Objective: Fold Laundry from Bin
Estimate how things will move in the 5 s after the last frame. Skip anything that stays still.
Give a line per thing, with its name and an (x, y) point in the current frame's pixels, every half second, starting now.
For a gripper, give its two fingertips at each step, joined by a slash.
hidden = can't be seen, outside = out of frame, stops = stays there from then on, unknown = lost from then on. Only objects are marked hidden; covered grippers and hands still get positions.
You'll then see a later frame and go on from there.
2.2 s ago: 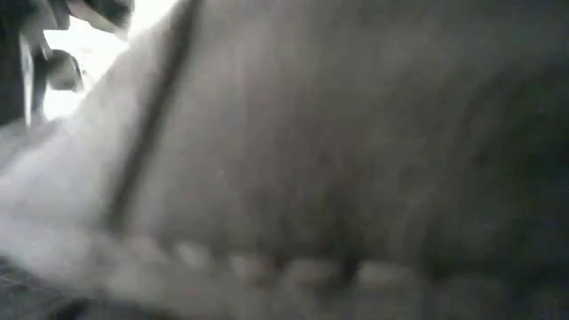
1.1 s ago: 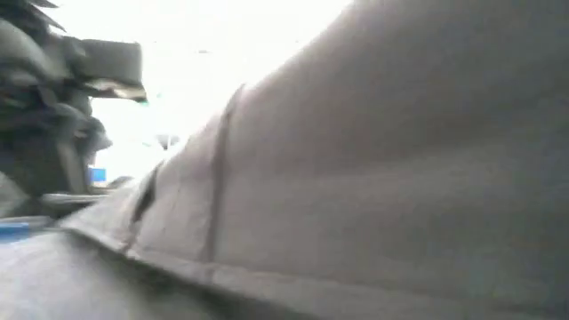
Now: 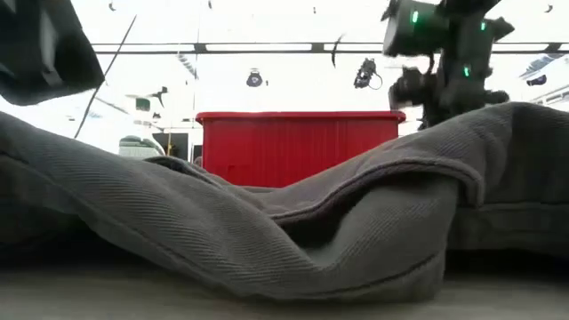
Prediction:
gray cargo pants: (293, 204) (293, 204) (296, 211) (293, 216) (293, 151) (290, 135) (280, 162) (262, 190) (253, 192) (271, 192) (335, 195)
robot's left gripper: (37, 70)/outside (11, 135)/outside (38, 256)/outside outside outside (78, 40)/(78, 39) (159, 110)/(160, 110) (159, 163)/(165, 162) (140, 175)/(153, 174) (152, 156)/(163, 153) (141, 150)/(148, 141)
robot's right gripper: (444, 177)/(439, 178) (535, 107)/(513, 125) outside outside outside (507, 31)/(507, 34) (390, 129)/(391, 129) (353, 164)/(361, 164) (331, 181)/(339, 185) (367, 210)/(379, 212) (433, 163)/(446, 175)

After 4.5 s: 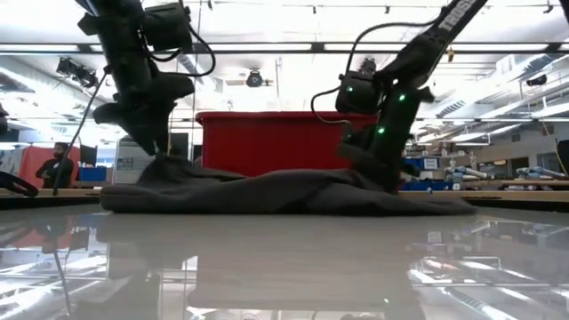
gray cargo pants: (271, 192) (335, 195) (373, 197) stops
robot's left gripper: (152, 156)/(163, 153) (141, 150)/(148, 141) (131, 143)/(138, 137) (126, 160)/(131, 156) (149, 124)/(155, 111) (190, 135)/(198, 122) (215, 136)/(226, 125) (228, 159)/(225, 158) (239, 166)/(237, 166) (226, 179)/(225, 178) (229, 160)/(229, 160)
robot's right gripper: (367, 210)/(379, 212) (433, 163)/(446, 175) (427, 159)/(441, 166) (401, 150)/(416, 159) (421, 156)/(430, 159) (436, 163)/(443, 165) (448, 157)/(450, 163) (482, 158)/(486, 163) (505, 182)/(509, 184) (510, 204)/(515, 206) (511, 156)/(511, 156)

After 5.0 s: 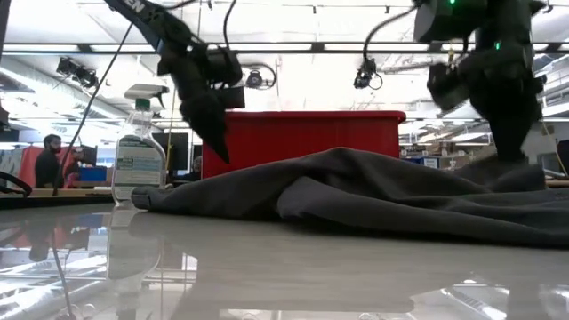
gray cargo pants: (375, 196) (389, 191) (391, 189) (391, 189) (389, 186) (398, 194) (400, 196) (411, 197) (410, 202) (388, 213) (378, 218)
robot's left gripper: (229, 160)/(229, 160) (243, 139)/(243, 138) (259, 184)/(254, 182) (250, 189)/(250, 189) (274, 148)/(274, 148) (281, 184)/(284, 184) (295, 153)/(298, 149) (270, 207)/(273, 205) (252, 125)/(256, 118) (212, 155)/(220, 148) (237, 167)/(252, 148)
robot's right gripper: (511, 156)/(511, 156) (509, 135)/(509, 135) (505, 137)/(505, 138) (510, 137)/(510, 137) (498, 150)/(498, 150) (529, 190)/(537, 187) (481, 191)/(488, 189) (562, 218)/(566, 219) (465, 161)/(468, 164) (519, 176)/(520, 179) (386, 142)/(401, 157)

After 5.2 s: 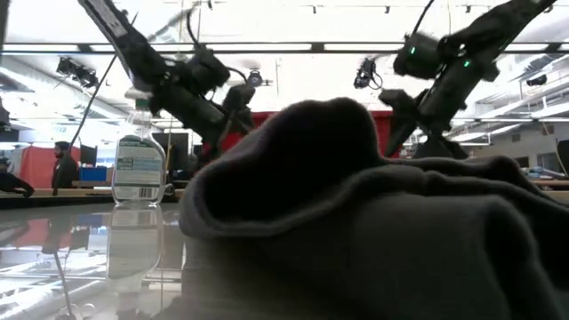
gray cargo pants: (378, 218) (378, 218) (391, 213) (405, 206) (336, 131) (330, 117) (351, 127) (327, 97) (349, 121) (381, 159) (393, 185)
robot's left gripper: (255, 174)/(270, 150) (266, 204)/(282, 179) (284, 194)/(289, 184) (294, 160)/(295, 160) (294, 4)/(294, 4) outside outside outside (300, 33)/(300, 32) (309, 113)/(310, 112) (317, 173)/(318, 172)
robot's right gripper: (384, 162)/(406, 179) (365, 183)/(390, 207) (353, 190)/(364, 203) (351, 167)/(352, 169) (349, 19)/(350, 21) outside/(382, 2) outside outside (434, 48)/(434, 52) (416, 136)/(418, 138) (412, 180)/(416, 183)

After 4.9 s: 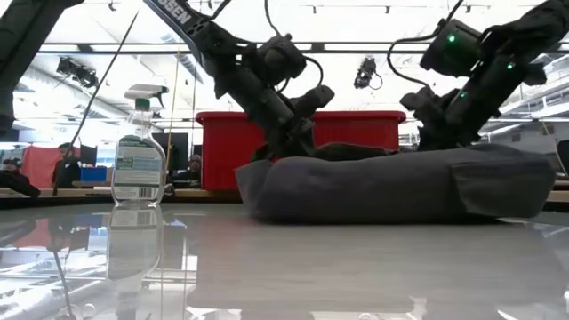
gray cargo pants: (396, 184) (384, 187) (368, 188) (354, 189) (345, 189) (282, 189) (167, 187) (138, 187) (90, 185) (67, 185) (67, 185)
robot's left gripper: (319, 173)/(319, 172) (309, 179)/(310, 178) (277, 145)/(289, 138) (314, 168)/(328, 158) (298, 199)/(312, 191) (245, 211)/(248, 208) (139, 194)/(133, 188) (195, 138)/(191, 121) (107, 204)/(90, 198) (89, 177)/(77, 168) (215, 96)/(220, 87)
robot's right gripper: (415, 180)/(418, 182) (404, 169)/(416, 176) (395, 180)/(403, 186) (376, 171)/(383, 177) (383, 116)/(388, 123) (382, 105)/(387, 111) (366, 126)/(373, 132) (354, 95)/(362, 100) (369, 101)/(374, 105) (381, 94)/(386, 97) (350, 60)/(353, 63)

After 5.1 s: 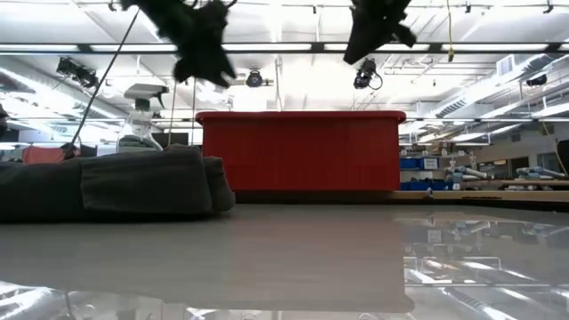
robot's left gripper: (231, 86)/(238, 78) (266, 80)/(274, 75) (260, 108)/(267, 103) (216, 102)/(229, 92) (198, 114)/(216, 101) (199, 125)/(217, 113) (203, 129)/(212, 123) (199, 126)/(207, 122) (194, 115)/(202, 111) (194, 82)/(204, 76) (264, 91)/(270, 88)
robot's right gripper: (347, 63)/(350, 65) (349, 72)/(352, 73) (386, 98)/(389, 99) (395, 97)/(412, 106) (390, 107)/(411, 118) (393, 113)/(410, 119) (394, 123)/(403, 126) (404, 119)/(413, 121) (423, 106)/(435, 107) (422, 89)/(440, 91) (400, 78)/(416, 83)

